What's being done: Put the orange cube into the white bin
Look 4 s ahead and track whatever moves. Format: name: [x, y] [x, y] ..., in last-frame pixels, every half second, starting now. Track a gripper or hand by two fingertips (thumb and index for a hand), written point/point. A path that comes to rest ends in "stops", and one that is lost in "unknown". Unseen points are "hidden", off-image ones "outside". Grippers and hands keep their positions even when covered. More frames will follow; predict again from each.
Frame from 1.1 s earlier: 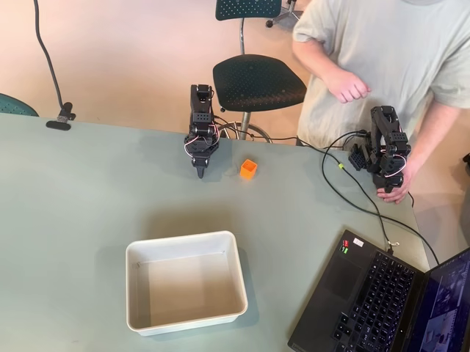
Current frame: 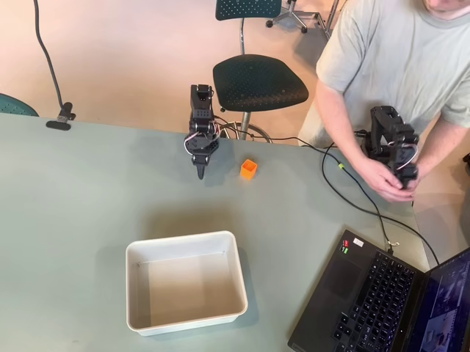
black robot gripper: [200, 179]/[202, 179] [209, 168]/[212, 168] [236, 163]/[239, 163] [249, 153]/[260, 156] [247, 151]/[270, 163] [239, 155]/[269, 172] [235, 158]/[265, 179] [238, 162]/[267, 183] [239, 164]/[267, 185]
human hand on the left: [402, 186]/[413, 195] [429, 166]/[443, 172] [451, 171]/[457, 176] [458, 161]/[465, 164] [456, 166]/[465, 166] [448, 176]/[456, 174] [444, 183]/[451, 181] [444, 186]/[450, 185] [443, 188]/[448, 187]
human hand on the right: [397, 183]/[389, 192] [413, 162]/[409, 170] [416, 153]/[412, 159] [415, 145]/[413, 154] [409, 144]/[408, 155] [405, 149]/[403, 160] [403, 154]/[401, 165] [404, 157]/[403, 167] [404, 158]/[404, 169]

